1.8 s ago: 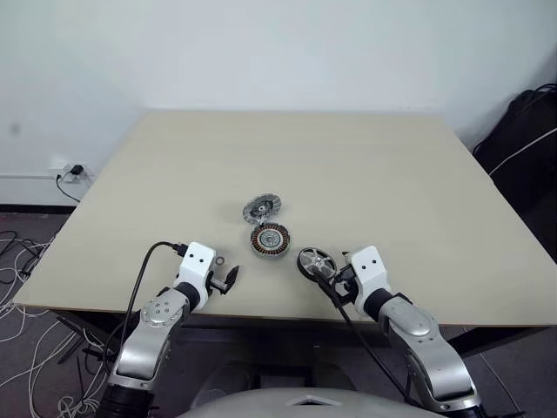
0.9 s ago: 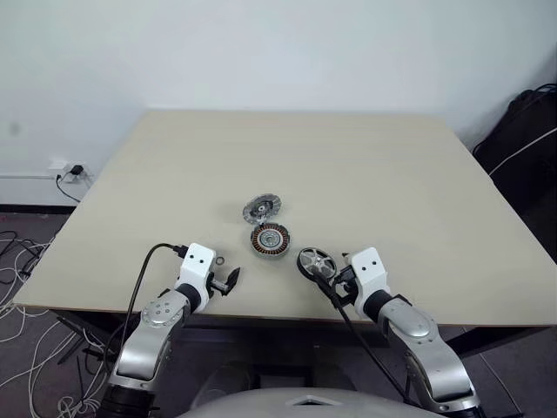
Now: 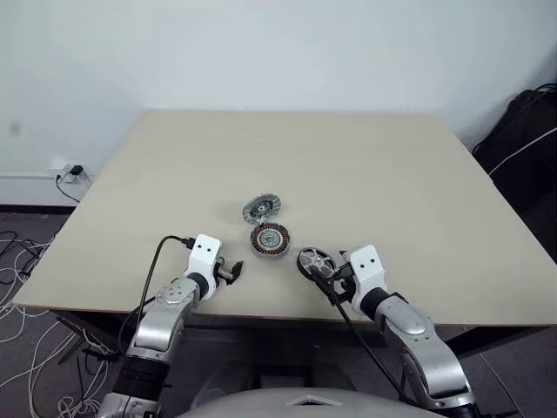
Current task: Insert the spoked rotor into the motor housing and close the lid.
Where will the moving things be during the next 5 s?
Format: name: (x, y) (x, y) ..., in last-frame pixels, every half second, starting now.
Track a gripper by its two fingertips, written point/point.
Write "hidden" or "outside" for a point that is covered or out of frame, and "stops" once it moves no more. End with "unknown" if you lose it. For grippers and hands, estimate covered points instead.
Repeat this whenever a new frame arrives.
small metal ring: (220, 260) (220, 261) (220, 262) hidden hidden hidden hidden (270, 238) (270, 238) hidden hidden
left gripper: (243, 260)/(208, 252) (231, 262)/(213, 257) (241, 250)/(233, 246) (268, 232)/(262, 229) (276, 236)/(268, 233) (276, 240)/(267, 237) (262, 247)/(255, 245) (250, 258)/(245, 256) (245, 267)/(241, 265) stops
right gripper: (310, 268)/(313, 266) (310, 268)/(313, 266) (309, 268)/(313, 265) (308, 267)/(311, 265) (307, 267)/(311, 265) (307, 266)/(311, 263) (307, 259)/(310, 255) (294, 250)/(297, 247) (271, 242)/(274, 239) (263, 239)/(266, 236) (262, 239)/(265, 236)

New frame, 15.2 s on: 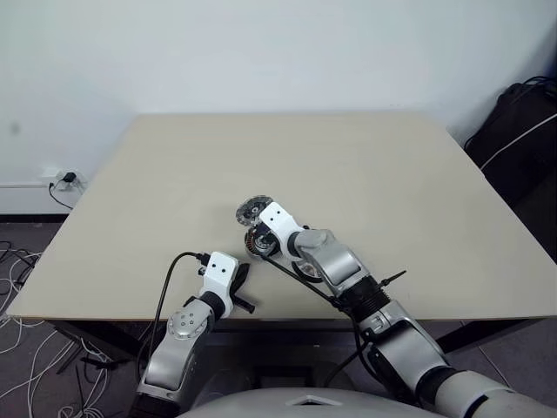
spoked rotor: (312, 265) (312, 265) (312, 265) (313, 265) (314, 266) (314, 266) (314, 266) (314, 266) (313, 264) (311, 262) (305, 250)
right gripper: (258, 237)/(261, 234) (255, 239)/(259, 236) (263, 240)/(267, 237) (309, 236)/(312, 233) (343, 250)/(346, 246) (338, 257)/(339, 249) (342, 280)/(332, 257) (327, 282)/(318, 258) (326, 277)/(319, 257) (326, 271)/(322, 259) (320, 257)/(317, 248)

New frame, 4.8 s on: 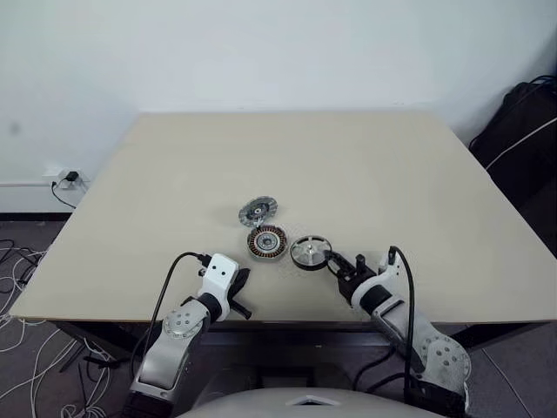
spoked rotor: (312, 253) (295, 246) (278, 240) (265, 236) (265, 239) stops
right gripper: (327, 260)/(325, 252) (309, 252)/(306, 243) (290, 244)/(287, 235) (274, 238)/(271, 229) (278, 239)/(272, 229) (282, 241)/(274, 229) (297, 234)/(297, 226) (274, 237)/(277, 231) (263, 238)/(267, 233) (258, 238)/(262, 233) (262, 249)/(262, 237)

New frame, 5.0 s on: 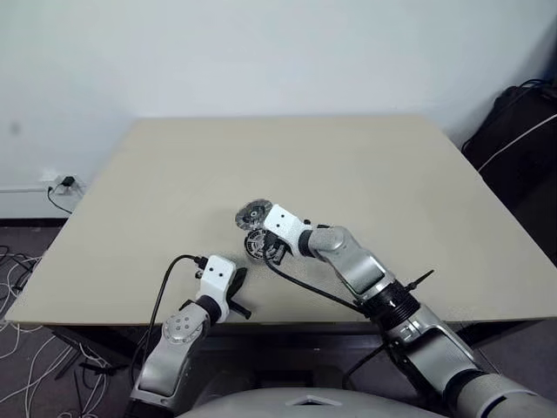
spoked rotor: (264, 243) (265, 243) (265, 243) (263, 244) (268, 243) (292, 241) (328, 248) (329, 254) (329, 259) hidden hidden
motor housing with copper coils: (265, 246) (265, 246) (265, 246) (263, 246) (268, 246) (291, 243) (327, 251) (327, 257) (328, 263) (322, 263) (319, 262)
round metal motor lid: (255, 213) (256, 213) (257, 213) (248, 217) (257, 217) (291, 212) (340, 221) (350, 230) (359, 239) (345, 233) (338, 232)
right gripper: (262, 249)/(262, 237) (260, 258)/(261, 235) (259, 260)/(261, 231) (258, 262)/(260, 229) (263, 261)/(268, 229) (283, 257)/(294, 227) (314, 261)/(335, 236) (311, 263)/(335, 241) (309, 264)/(334, 246) (284, 252)/(293, 243) (265, 252)/(274, 239)

